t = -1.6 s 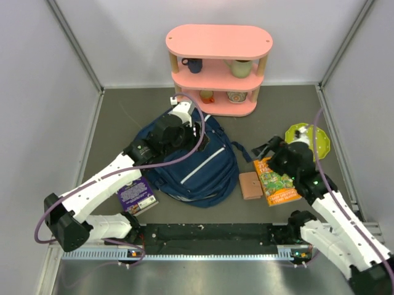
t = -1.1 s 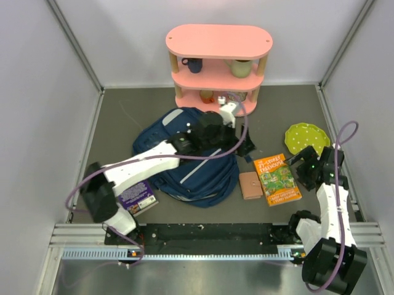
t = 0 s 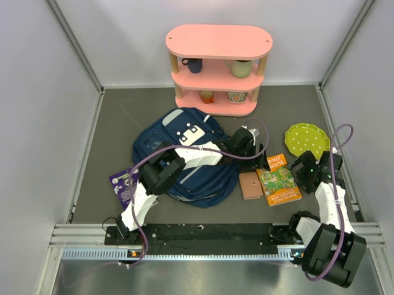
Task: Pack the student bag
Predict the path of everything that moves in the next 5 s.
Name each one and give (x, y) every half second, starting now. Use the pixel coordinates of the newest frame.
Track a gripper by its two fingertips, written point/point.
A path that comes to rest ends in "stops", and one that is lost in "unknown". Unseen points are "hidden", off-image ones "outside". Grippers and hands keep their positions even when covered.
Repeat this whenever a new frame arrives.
orange Treehouse book: (278, 179) (274, 175) (270, 170) (267, 166) (267, 166) (268, 166) (268, 165) (270, 165) (272, 165) (279, 154) (270, 144)
tan leather wallet: (251, 186) (248, 185) (245, 183) (243, 183) (243, 183) (244, 183) (245, 183) (246, 184) (246, 184) stops
robot's left gripper: (254, 170)/(269, 169) (258, 164)/(270, 163) (259, 157)/(269, 156) (269, 163)/(277, 162) (256, 154)/(270, 154) (251, 155)/(266, 155) (254, 156)/(267, 154) (256, 157)/(268, 155) (256, 158)/(269, 156) (251, 135)/(265, 134) (247, 139)/(258, 138)
robot's right gripper: (286, 167)/(297, 182) (282, 168)/(290, 179) (279, 170)/(283, 176) (275, 169)/(278, 173) (277, 168)/(283, 178) (275, 166)/(282, 177) (275, 166)/(278, 171) (273, 164)/(277, 171) (276, 167)/(277, 168) (285, 157)/(286, 158) (276, 147)/(277, 147)

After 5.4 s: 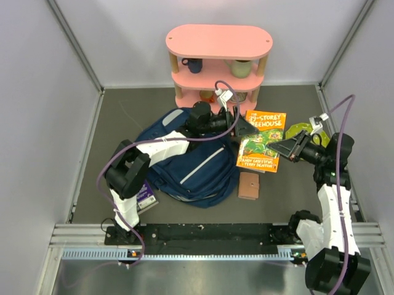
orange Treehouse book: (261, 141) (247, 141) (216, 135) (211, 132) (214, 130) (216, 132) (239, 139) (267, 150) (277, 153) stops
robot's left gripper: (251, 131)/(258, 130) (252, 131)/(253, 131) (212, 129)/(214, 128) (201, 122)/(204, 121) (208, 119)/(209, 118) (211, 123)/(213, 122) (203, 132)/(216, 129) (214, 164)/(228, 173) (220, 178)/(228, 185) (220, 182)/(226, 187) (220, 182)/(220, 182)
robot's right gripper: (268, 145)/(269, 145) (261, 146)/(262, 147) (262, 146)/(269, 153) (233, 156)/(237, 162) (226, 147)/(227, 155) (225, 141)/(224, 143) (238, 147)/(239, 148) (270, 160)/(272, 161) (277, 160)/(280, 162) stops

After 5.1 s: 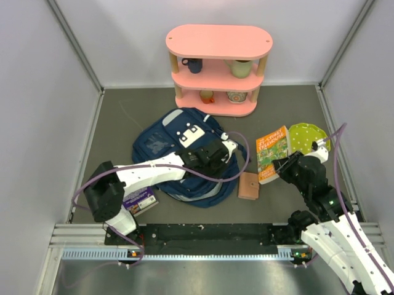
orange Treehouse book: (273, 154) (261, 160) (241, 160) (220, 158) (204, 153) (199, 153) (197, 154) (191, 150) (187, 145) stops
robot's left gripper: (218, 177)/(218, 177) (198, 137)/(198, 137) (193, 128)/(193, 128) (195, 130)/(195, 130) (195, 131)/(195, 131) (195, 132)/(195, 132) stops
robot's right gripper: (275, 161)/(277, 163) (265, 166)/(267, 168) (240, 172)/(242, 173) (225, 165)/(226, 167) (198, 151)/(199, 152) (198, 153)/(207, 160) (207, 160)/(208, 161) (194, 144)/(195, 145) (193, 145)/(202, 151) (210, 149)/(222, 153) (223, 146)/(238, 149)

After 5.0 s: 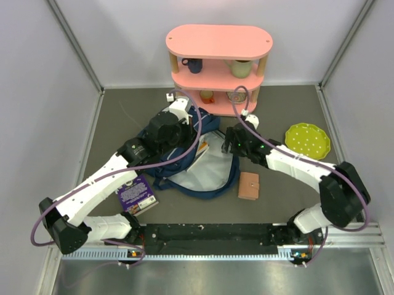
navy blue backpack: (190, 154) (190, 154) (190, 154) (190, 154) (204, 154) stops
tan leather wallet: (249, 186) (249, 186) (249, 186) (249, 186) (255, 188) stops
robot's left gripper: (197, 134)/(197, 134) (198, 134)/(198, 134) (199, 135)/(199, 135) (202, 135)/(202, 135) (227, 132)/(227, 132) (200, 132)/(216, 137) (142, 147)/(162, 140) (122, 182)/(136, 165) (124, 195)/(135, 177) (115, 200)/(124, 180) (125, 197)/(134, 179)
robot's right gripper: (223, 147)/(238, 149) (234, 147)/(236, 147) (228, 150)/(239, 150) (237, 154)/(238, 154) (252, 157)/(252, 157) (266, 152)/(280, 158) (239, 154)/(252, 155) (188, 176)/(198, 172) (168, 190)/(178, 184) (153, 197)/(163, 192) (151, 196)/(163, 191)

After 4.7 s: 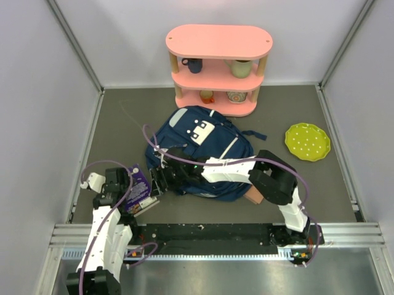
purple paperback book: (135, 191) (140, 183) (140, 180) (140, 176) (143, 175) (149, 156) (168, 155) (187, 167) (183, 179) (189, 180) (200, 176)
robot's left gripper: (120, 202)/(129, 183) (127, 192)/(134, 180) (128, 184)/(128, 184) (132, 170)/(132, 170) (139, 167)/(139, 167) (133, 152)/(133, 152) (158, 151)/(158, 151) (170, 165)/(175, 160) (176, 170)/(182, 165) (176, 170)/(184, 163) (177, 149)/(186, 149)
robot's right gripper: (151, 196)/(162, 192) (149, 193)/(161, 190) (152, 191)/(161, 189) (150, 192)/(161, 189) (147, 180)/(157, 178) (165, 168)/(177, 166) (202, 150)/(215, 151) (198, 168)/(210, 171) (192, 170)/(201, 174) (195, 171)/(197, 171) (208, 159)/(209, 159)

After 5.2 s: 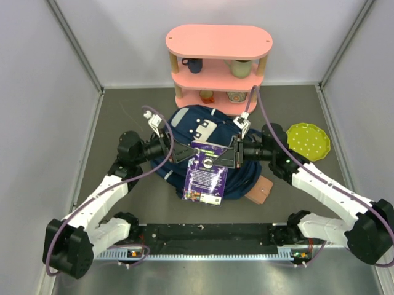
purple paperback book: (206, 173) (211, 174) (209, 162) (200, 141) (209, 135) (214, 133) (240, 133) (293, 138) (320, 144) (318, 146) (316, 148)
robot's left gripper: (190, 147)/(197, 150) (200, 151)/(202, 158) (206, 159)/(206, 160) (191, 136)/(193, 135) (202, 130)/(203, 128) (208, 131)/(208, 130) (210, 138)/(213, 133) (228, 145)/(245, 150) (243, 170)/(257, 177) (247, 171)/(257, 175) (246, 171)/(246, 171)
robot's right gripper: (212, 162)/(213, 162) (216, 164)/(216, 163) (214, 155)/(216, 152) (230, 161)/(240, 164) (223, 151)/(228, 156) (221, 146)/(222, 148) (228, 148)/(229, 148) (286, 152)/(288, 154) (318, 156)/(321, 158) (313, 158)/(316, 160) (310, 159)/(313, 160)

